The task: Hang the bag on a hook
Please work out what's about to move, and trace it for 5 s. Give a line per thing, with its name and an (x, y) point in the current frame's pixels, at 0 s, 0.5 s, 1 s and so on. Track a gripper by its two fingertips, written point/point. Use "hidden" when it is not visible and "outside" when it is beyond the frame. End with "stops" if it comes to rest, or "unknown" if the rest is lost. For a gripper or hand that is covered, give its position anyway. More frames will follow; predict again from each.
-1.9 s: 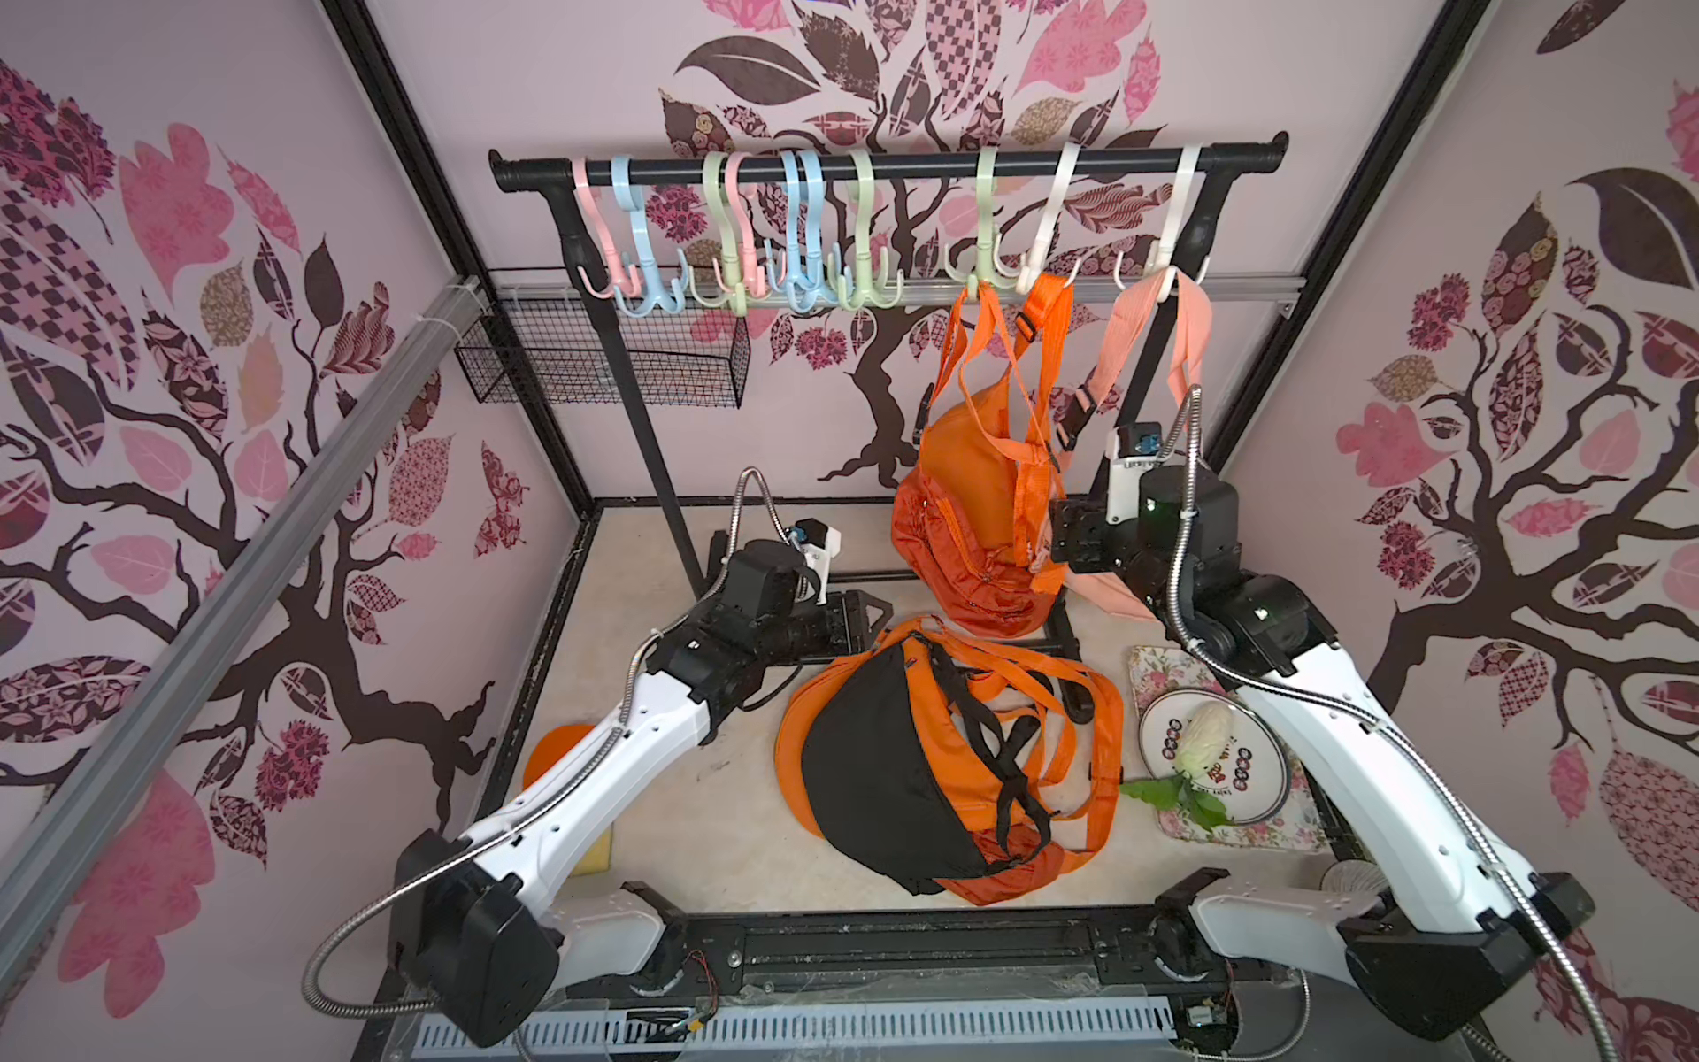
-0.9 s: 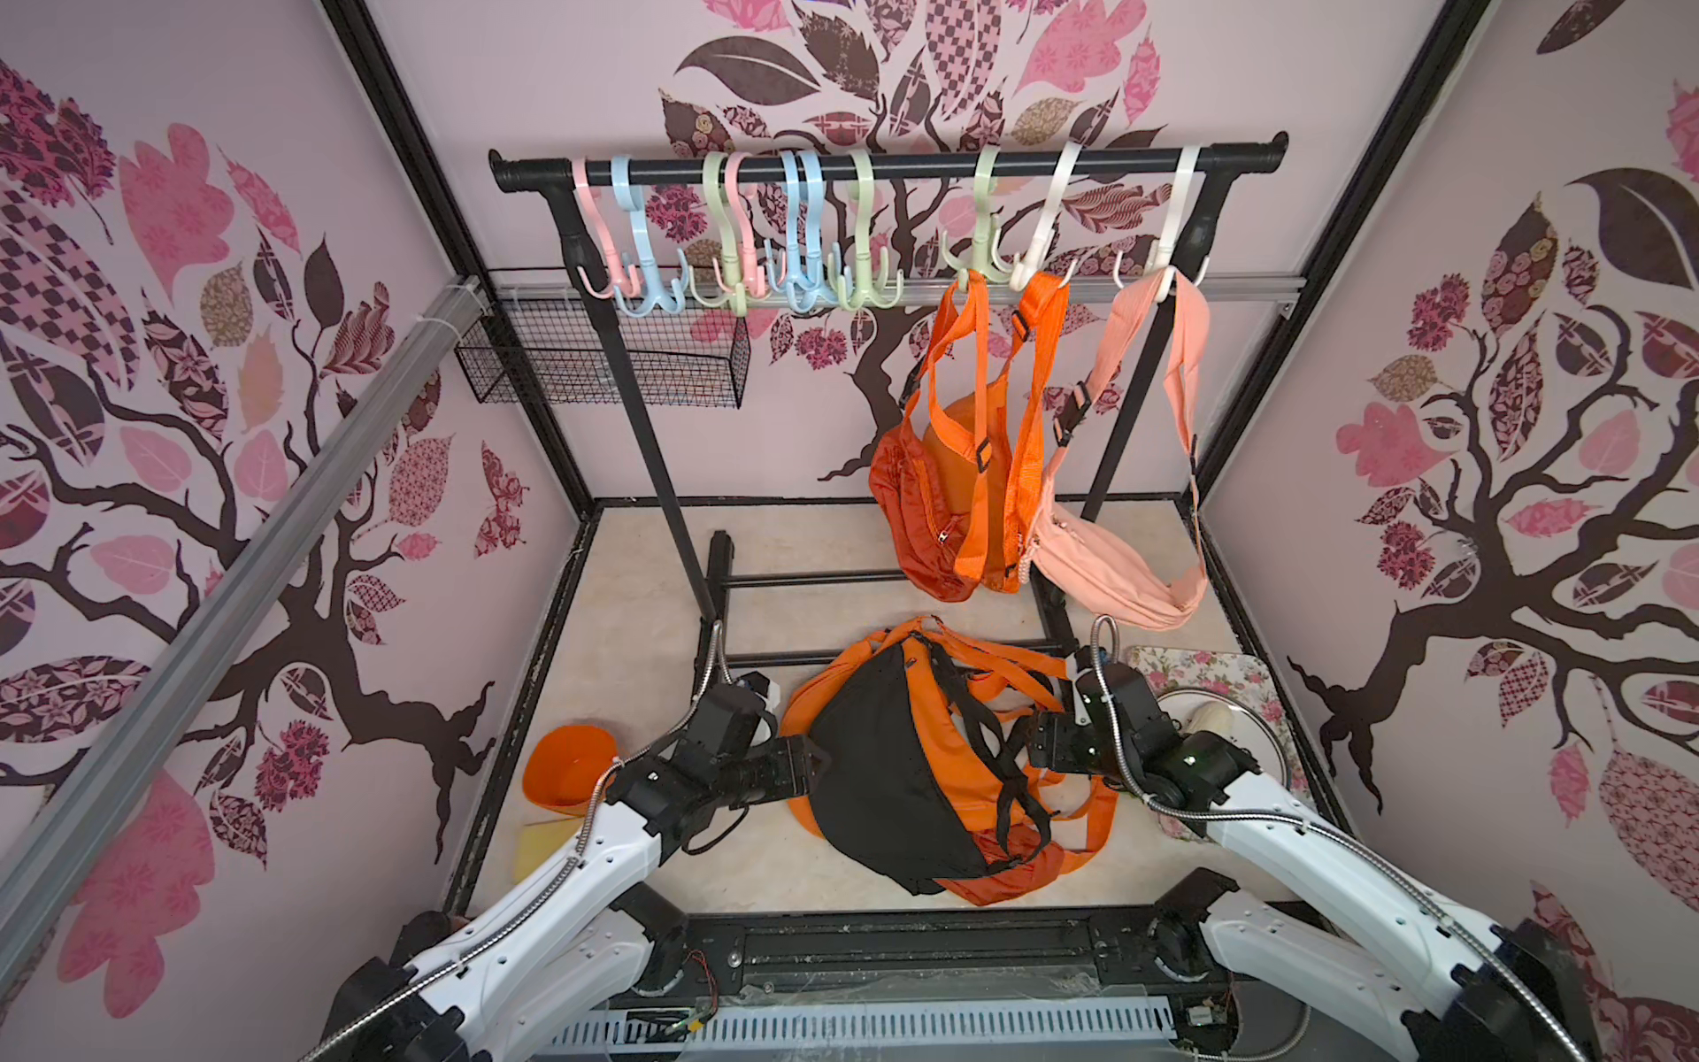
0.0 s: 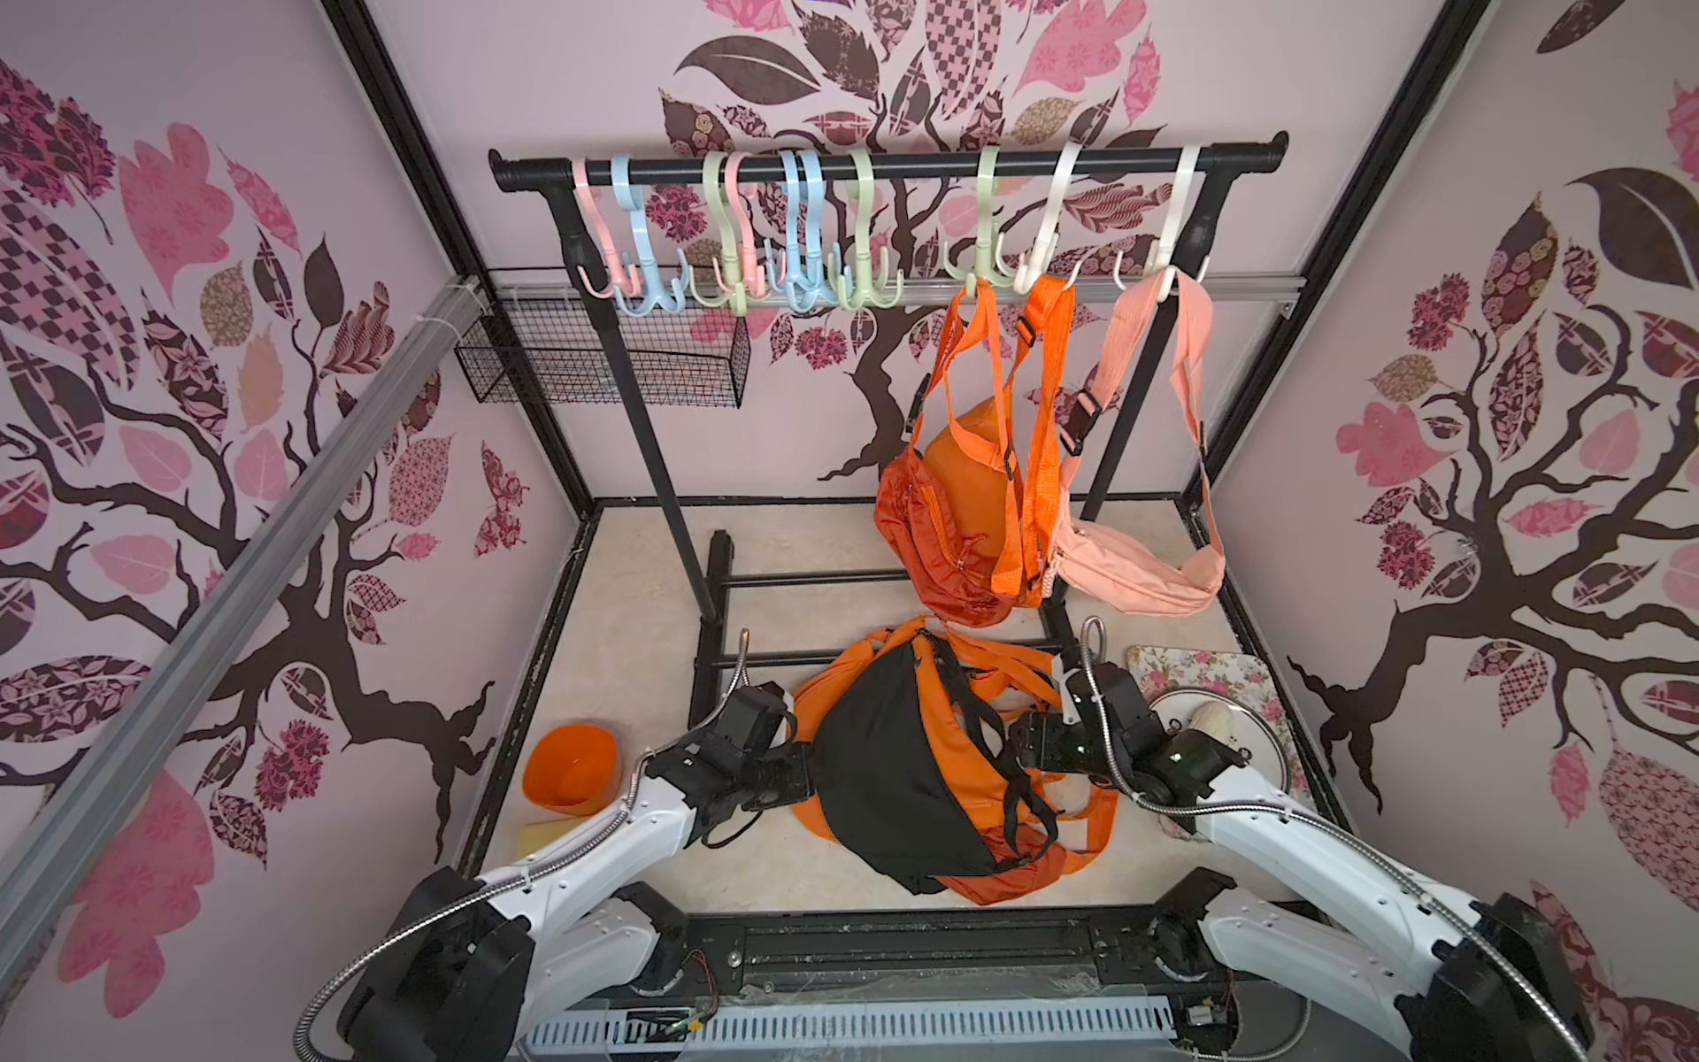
black crescent bag: (903, 775) (888, 766) (871, 757) (849, 749) (847, 749) (844, 749) (837, 737) (826, 720) (909, 689) (968, 624) (951, 593)
robot's left gripper: (818, 773)/(820, 773) (814, 769)/(814, 769) (789, 729)/(789, 729) (766, 731)/(766, 731) (767, 730)/(767, 730) (765, 730)/(765, 730) (758, 722)/(758, 722) (741, 701)/(741, 701) (712, 669)/(712, 669) (715, 625)/(734, 636) (797, 572)/(833, 600)
robot's right gripper: (1008, 730)/(1051, 730) (1010, 728)/(1052, 728) (1000, 724)/(1042, 719) (978, 745)/(1019, 734) (967, 740)/(1006, 729) (981, 716)/(990, 713) (994, 680)/(995, 680) (990, 657)/(990, 657) (993, 545)/(994, 544) (973, 409)/(974, 408) (970, 350)/(971, 350)

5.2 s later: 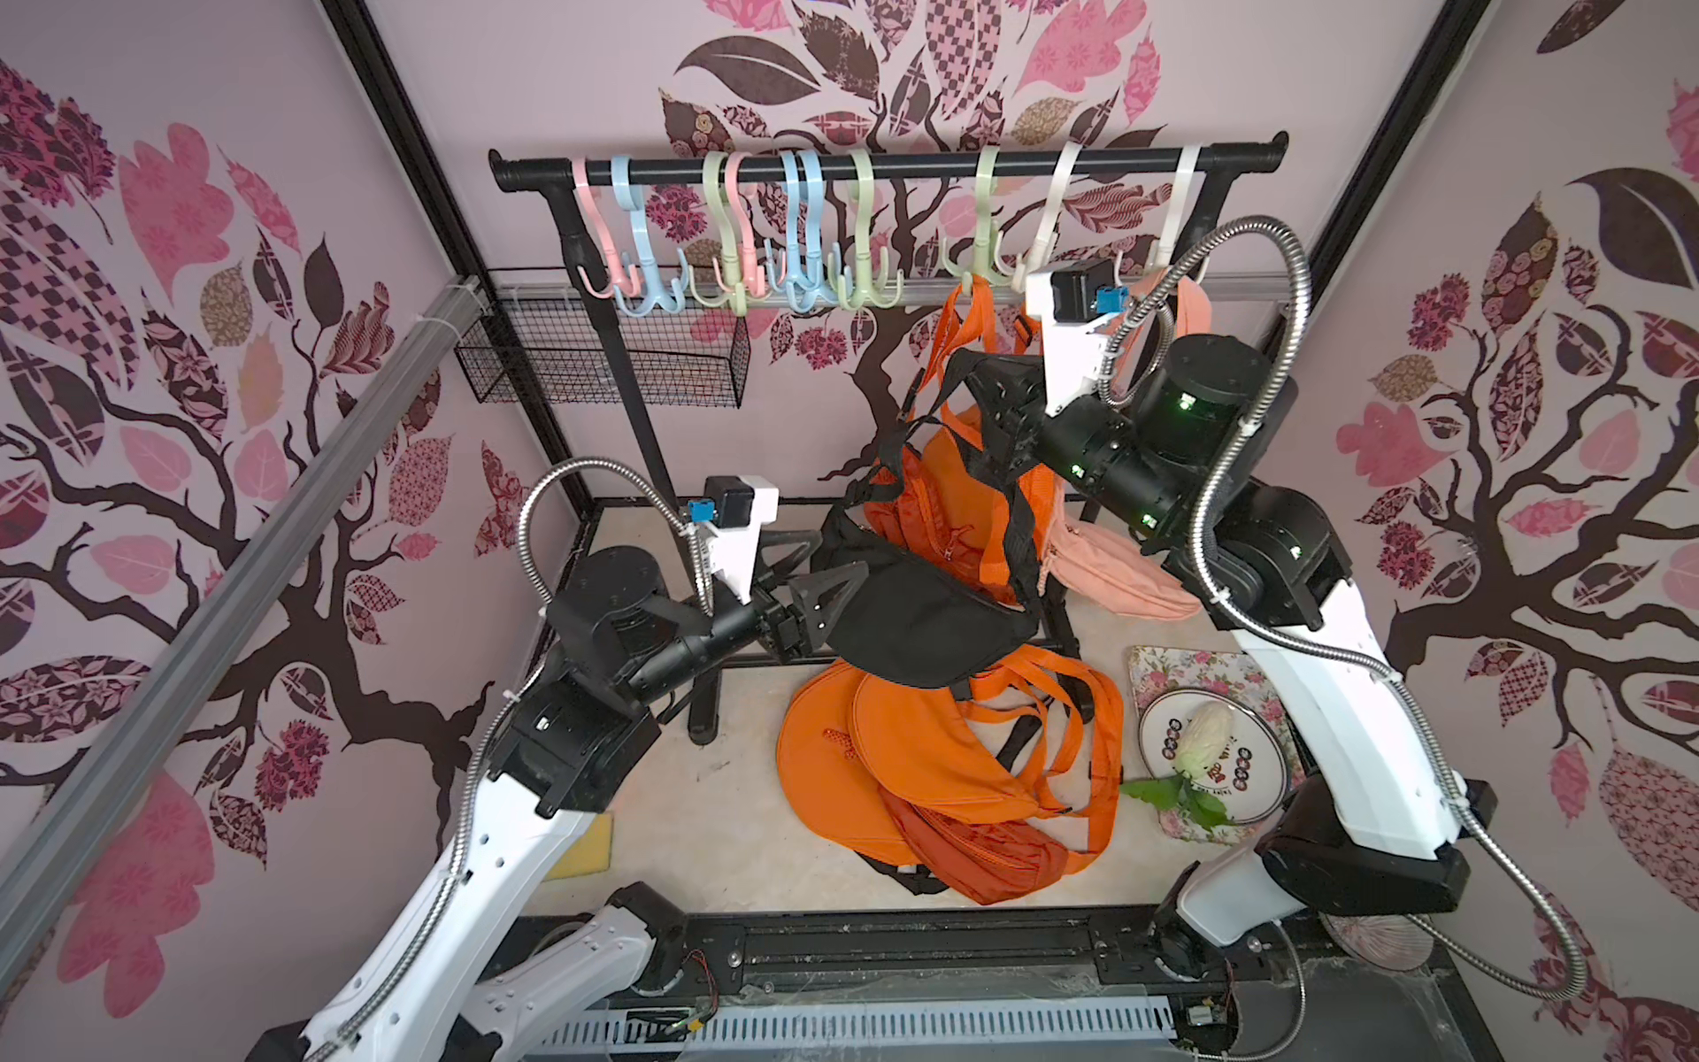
black crescent bag: (929, 595) (990, 589) (942, 600) (956, 611) (942, 605) (963, 619) (908, 611) (872, 622) (905, 607) (872, 586) (881, 529)
robot's left gripper: (823, 534)/(864, 567) (884, 485)/(922, 514) (920, 452)/(954, 484) (923, 442)/(947, 462) (924, 462)/(948, 483) (922, 479)/(947, 503) (923, 480)/(923, 480) (909, 457)/(909, 458) (895, 448)/(896, 448) (848, 434)/(848, 435) (818, 406)/(819, 407)
robot's right gripper: (957, 357)/(958, 357) (952, 352)/(953, 351) (949, 355)/(950, 355) (928, 403)/(929, 402) (945, 396)/(945, 396) (943, 397)/(944, 396) (947, 467)/(958, 459) (925, 520)/(982, 473) (922, 572)/(976, 508) (944, 480)/(945, 480) (914, 282)/(915, 282)

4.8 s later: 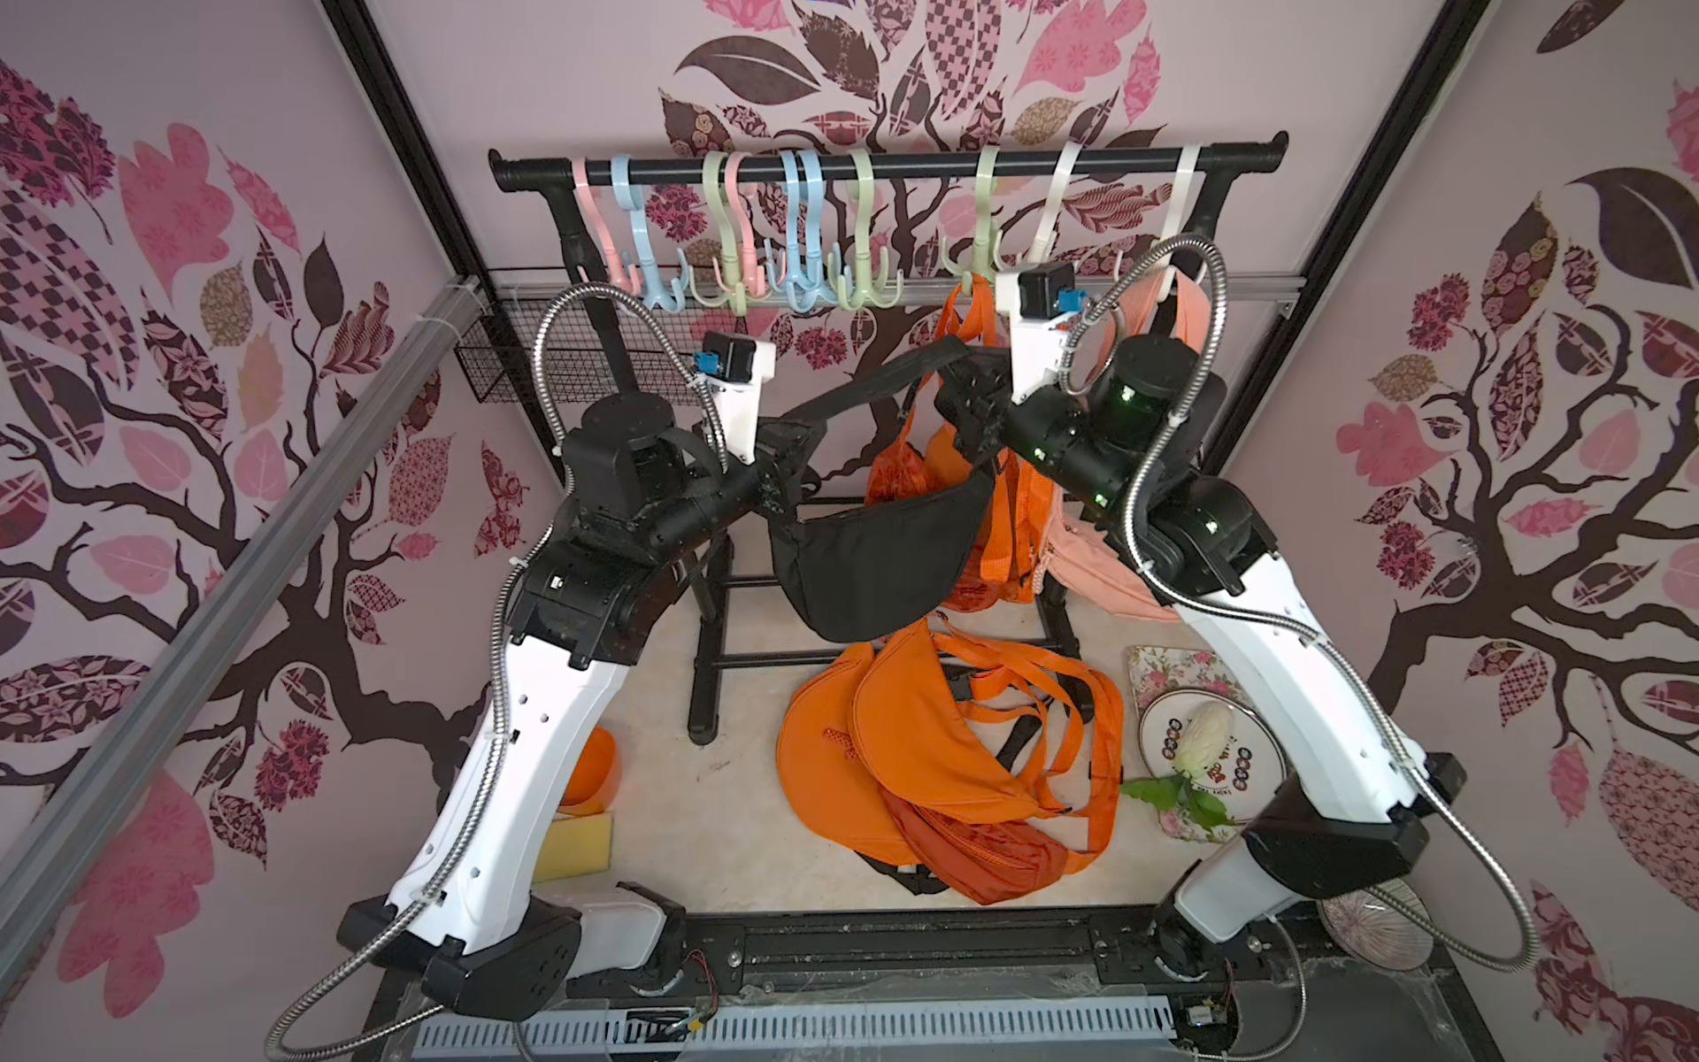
black crescent bag: (881, 542) (881, 511) (879, 483) (872, 481) (864, 494) (883, 511) (899, 511) (883, 499) stops
bright orange crescent bag: (950, 727) (950, 727) (950, 727) (950, 727) (950, 727) (950, 727) (950, 727) (950, 727) (953, 727) (951, 726) (897, 714)
robot's left gripper: (816, 422)/(816, 422) (821, 385)/(821, 385) (835, 367)/(835, 368) (832, 346)/(833, 346) (841, 386)/(841, 386) (832, 410)/(863, 415) (799, 451)/(853, 462) (786, 654)/(833, 653) (843, 724)/(885, 718) (878, 723)/(878, 722) (840, 683)/(841, 683)
robot's right gripper: (936, 343)/(937, 343) (915, 262)/(916, 261) (920, 239)/(921, 238) (917, 225)/(917, 225) (879, 312)/(879, 312) (943, 332)/(947, 331) (961, 376)/(1019, 354) (986, 615)/(1039, 595) (1001, 695)/(1055, 686) (1017, 694)/(1071, 687) (1034, 661)/(1097, 652)

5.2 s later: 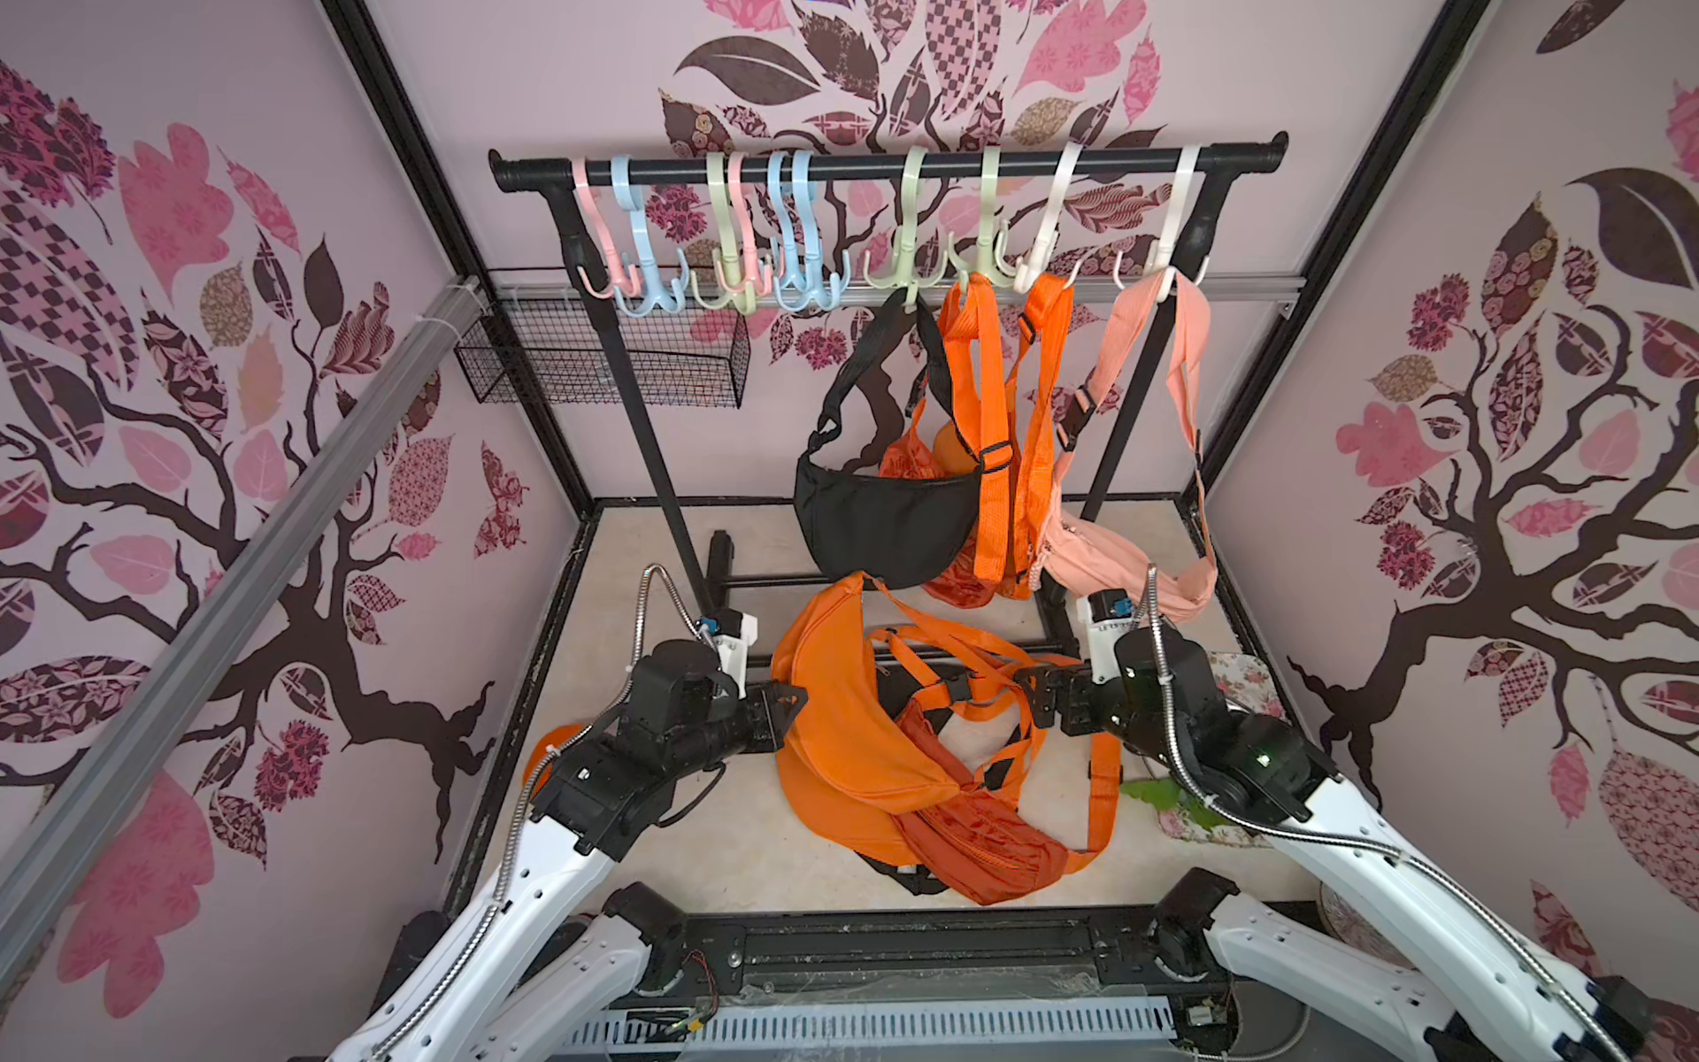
bright orange crescent bag: (865, 706) (865, 741) (856, 735) (845, 725) (831, 700) (821, 708) (805, 727) (787, 735) (778, 735) (765, 730) (746, 653)
rust-orange waist bag: (990, 828) (990, 828) (990, 828) (997, 815) (1014, 788) stops
robot's left gripper: (802, 696)/(803, 696) (790, 731)/(791, 731) (783, 728)/(784, 728) (772, 731)/(772, 731) (753, 712)/(753, 712) (768, 713)/(768, 713) (761, 727)/(762, 727) (744, 734)/(745, 734) (736, 734)/(737, 734) (722, 734)/(723, 734) (675, 716)/(675, 716)
robot's right gripper: (1017, 673)/(1078, 660) (1010, 705)/(1067, 697) (1003, 723)/(1048, 718) (1024, 693)/(1025, 693) (1028, 647)/(1042, 643) (1002, 671)/(1043, 659) (946, 710)/(991, 689) (903, 682)/(928, 668) (892, 698)/(909, 687) (895, 696)/(895, 696) (903, 497)/(904, 497)

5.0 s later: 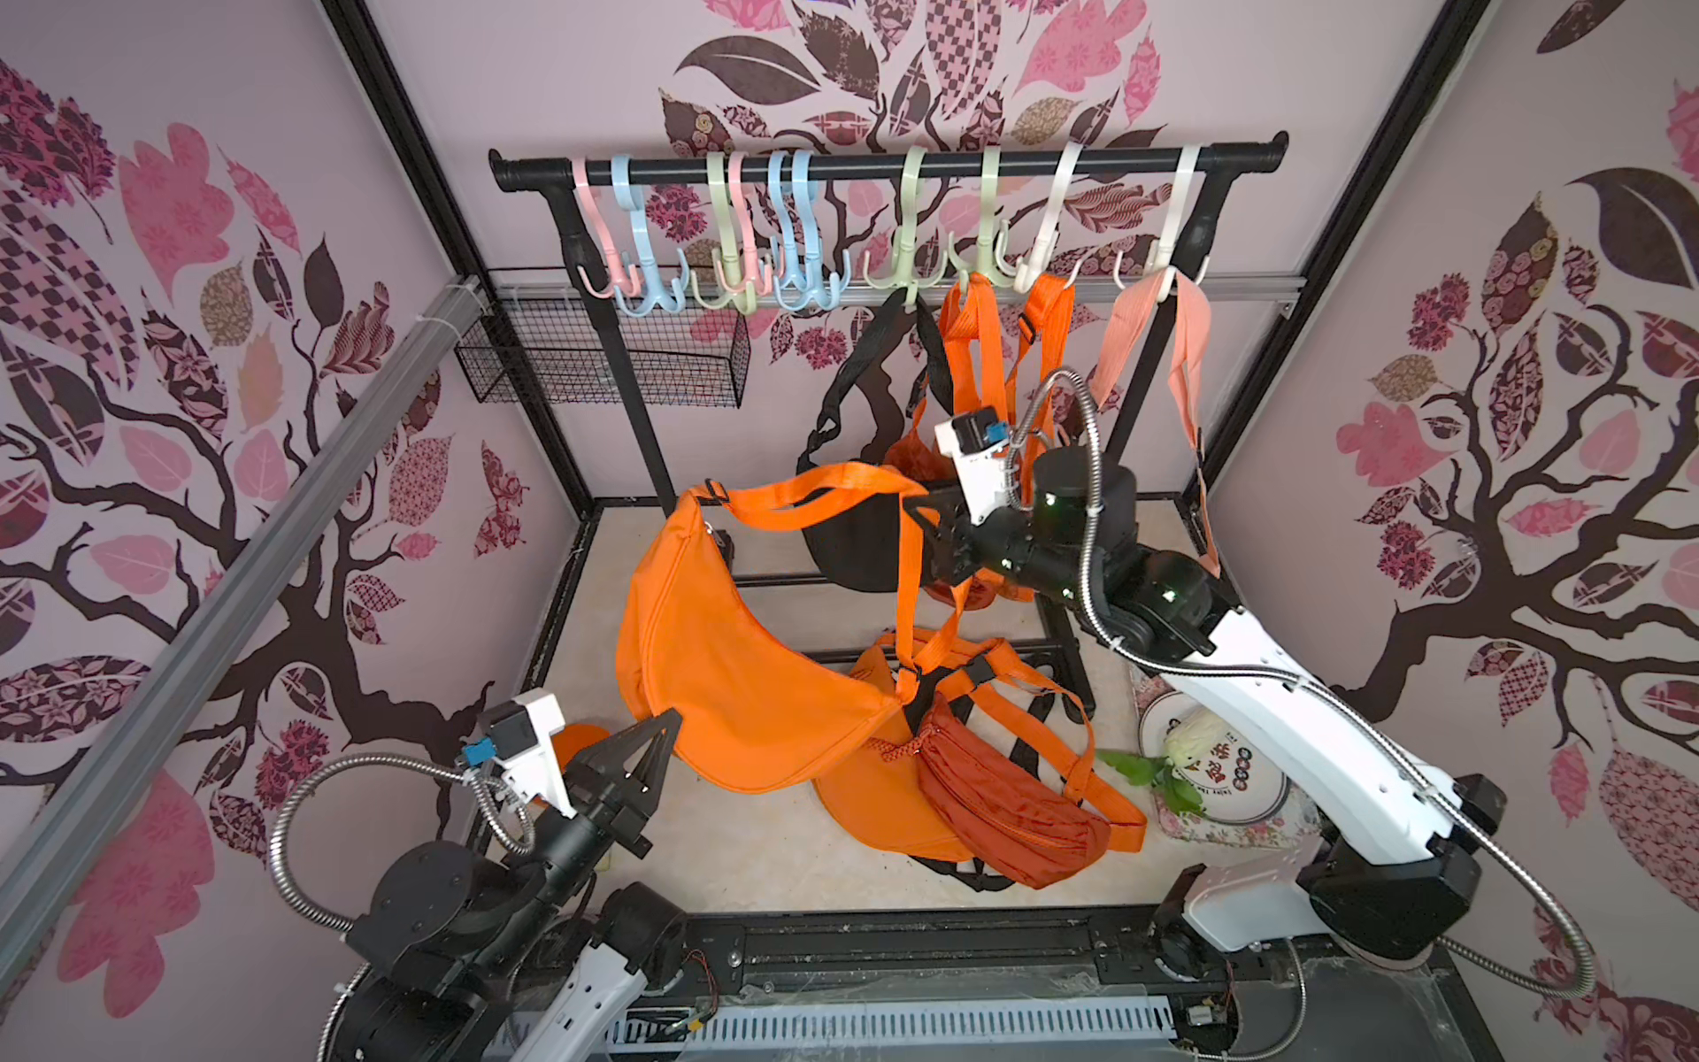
black crescent bag: (887, 507) (887, 507) (887, 507) (887, 507) (889, 503) (893, 507) (912, 507) (919, 485) (915, 481) (929, 499) (918, 489)
bright orange crescent bag: (746, 653) (720, 558) (708, 490) (734, 487) (751, 512) (807, 534) (867, 534) (875, 497) (862, 488) (876, 515) (863, 491)
robot's left gripper: (675, 716)/(675, 716) (656, 631)/(656, 631) (681, 580)/(682, 581) (721, 551)/(721, 552) (729, 586)/(729, 587) (779, 622)/(780, 622) (832, 614)/(835, 615) (795, 643)/(830, 652) (811, 721)/(845, 721) (886, 775)/(922, 775) (873, 762)/(908, 761)
robot's right gripper: (903, 497)/(904, 497) (879, 275)/(880, 275) (872, 244)/(873, 244) (838, 277)/(839, 277) (829, 359)/(829, 359) (899, 365)/(899, 365) (982, 378)/(990, 377) (991, 455)/(1061, 442) (1017, 636)/(1082, 630) (1004, 749)/(1059, 743) (993, 789)/(1023, 780)

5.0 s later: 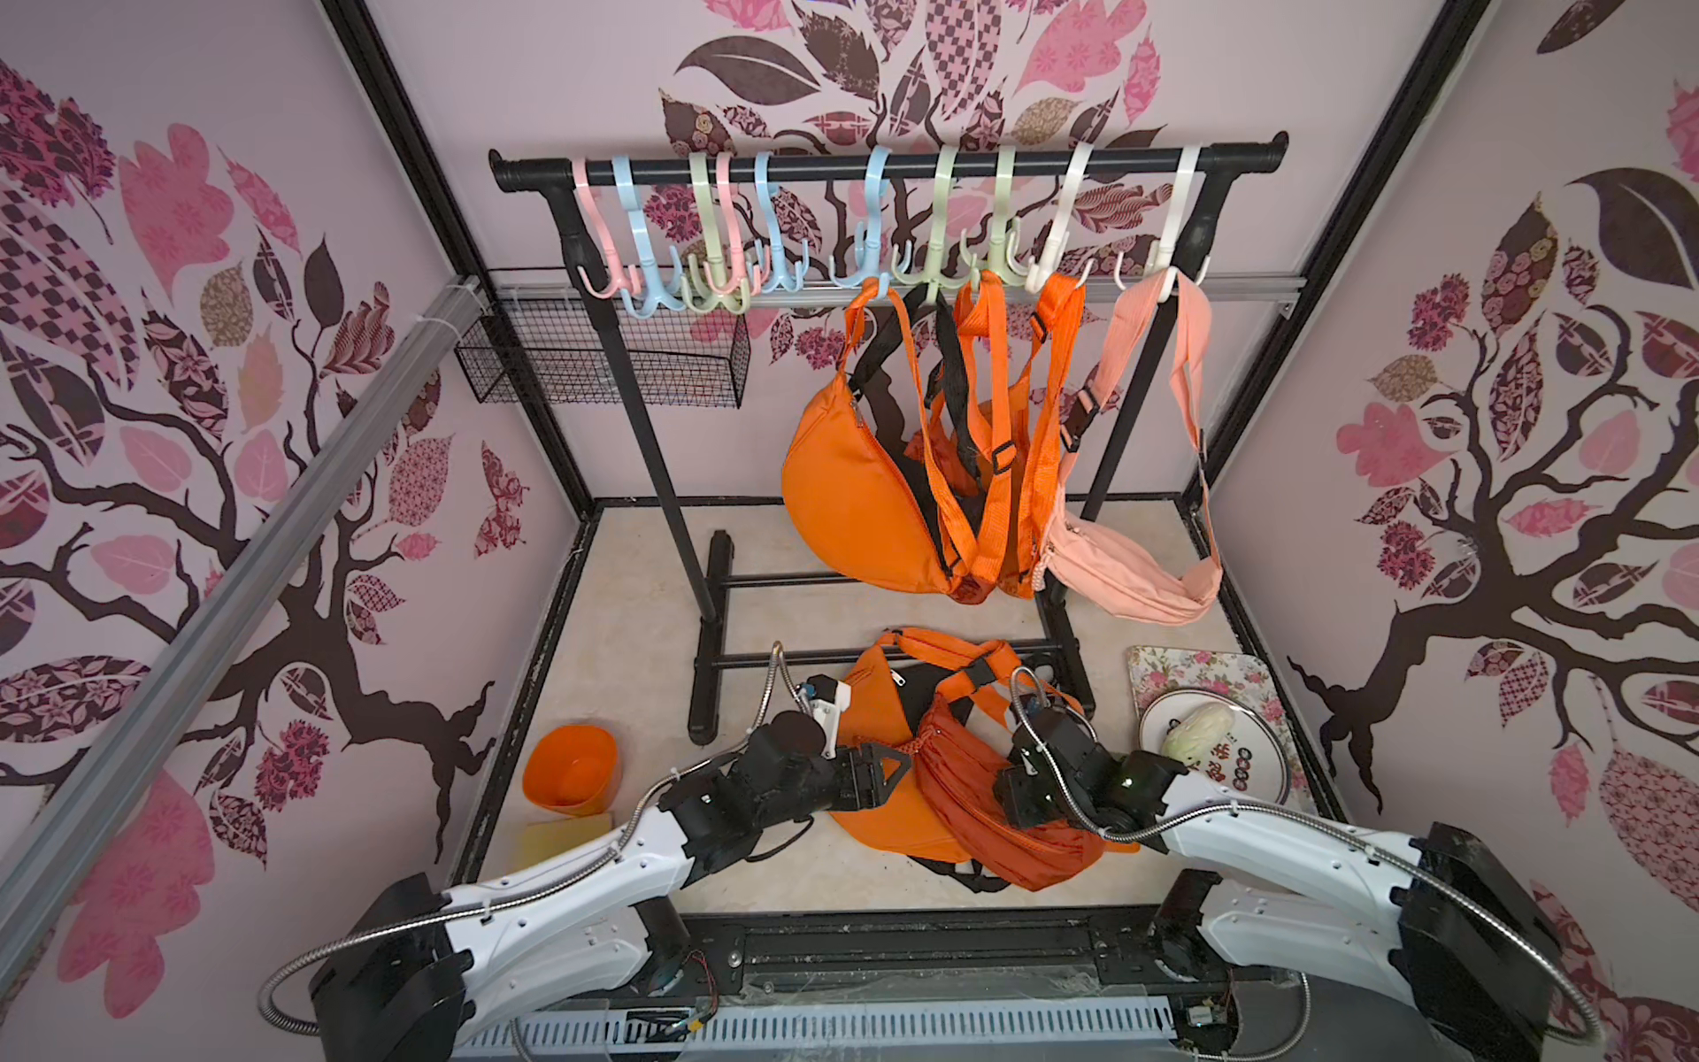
rust-orange waist bag: (1011, 794) (998, 725) (918, 738) (920, 749) (927, 748) (931, 746) (951, 727) (955, 720) (904, 746) (873, 773) (868, 773)
robot's left gripper: (873, 762)/(908, 761) (826, 747)/(859, 744) (794, 743)/(829, 741) (814, 779)/(857, 775) (839, 767)/(877, 763) (867, 760)/(867, 760) (896, 725)/(896, 725) (895, 694)/(895, 695) (837, 749)/(837, 749) (813, 768)/(813, 768) (807, 768)/(807, 768)
robot's right gripper: (993, 789)/(1023, 780) (994, 704)/(998, 703) (899, 717)/(923, 708) (995, 694)/(1047, 693) (1040, 735)/(1093, 744) (1051, 766)/(1076, 772) (1077, 701)/(1083, 702) (1090, 658)/(1091, 658) (1031, 755)/(1047, 755) (989, 719)/(1032, 711) (977, 729)/(1015, 719)

